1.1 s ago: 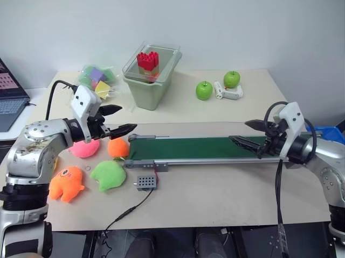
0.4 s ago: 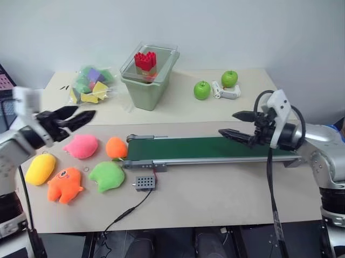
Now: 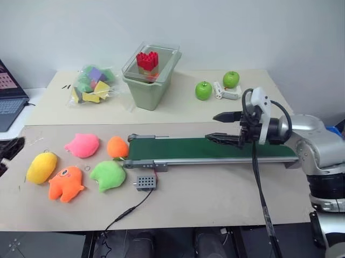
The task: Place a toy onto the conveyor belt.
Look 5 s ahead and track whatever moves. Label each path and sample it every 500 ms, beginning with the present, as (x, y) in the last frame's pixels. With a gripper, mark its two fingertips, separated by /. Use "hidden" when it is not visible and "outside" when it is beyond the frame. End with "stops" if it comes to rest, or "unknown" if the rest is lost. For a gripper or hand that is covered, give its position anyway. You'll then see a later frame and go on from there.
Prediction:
yellow plush toy: (42, 168) (41, 168) (41, 168) (42, 167) (43, 167) (47, 164) (52, 160) (53, 158) (42, 140) (71, 115) (132, 112)
left gripper: (19, 138)/(25, 138) outside (10, 175)/(17, 192) (19, 167)/(26, 184) (25, 166)/(33, 183) (31, 163)/(39, 180) (40, 157)/(46, 174) (46, 158)/(51, 170) (38, 145)/(40, 149) (64, 118)/(67, 120) (125, 111)/(128, 113)
right gripper: (212, 118)/(204, 136) (210, 116)/(202, 134) (206, 114)/(201, 135) (207, 111)/(203, 137) (211, 107)/(206, 132) (216, 99)/(210, 125) (220, 92)/(213, 119) (219, 92)/(213, 119) (220, 94)/(213, 121) (219, 99)/(212, 124) (219, 101)/(211, 125)

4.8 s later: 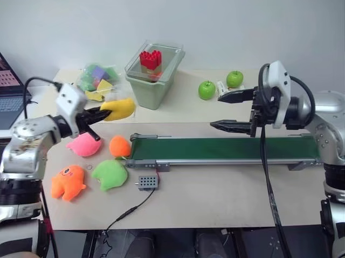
yellow plush toy: (118, 109) (149, 115) (147, 137) (150, 144) (179, 146) (206, 148) (237, 147) (268, 146) (299, 146) (325, 146) (341, 168)
left gripper: (109, 108)/(112, 111) (144, 114)/(146, 116) (142, 135)/(144, 137) (143, 143)/(146, 145) (134, 128)/(141, 141) (128, 116)/(139, 138) (125, 109)/(138, 127) (125, 103)/(140, 122) (130, 91)/(145, 111) (138, 96)/(151, 114) (148, 97)/(160, 116)
right gripper: (217, 100)/(210, 124) (222, 103)/(212, 125) (223, 102)/(212, 124) (226, 101)/(215, 123) (235, 105)/(224, 127) (243, 109)/(232, 131) (237, 110)/(226, 132) (237, 108)/(225, 129) (240, 105)/(226, 126) (242, 102)/(229, 123) (246, 100)/(232, 122)

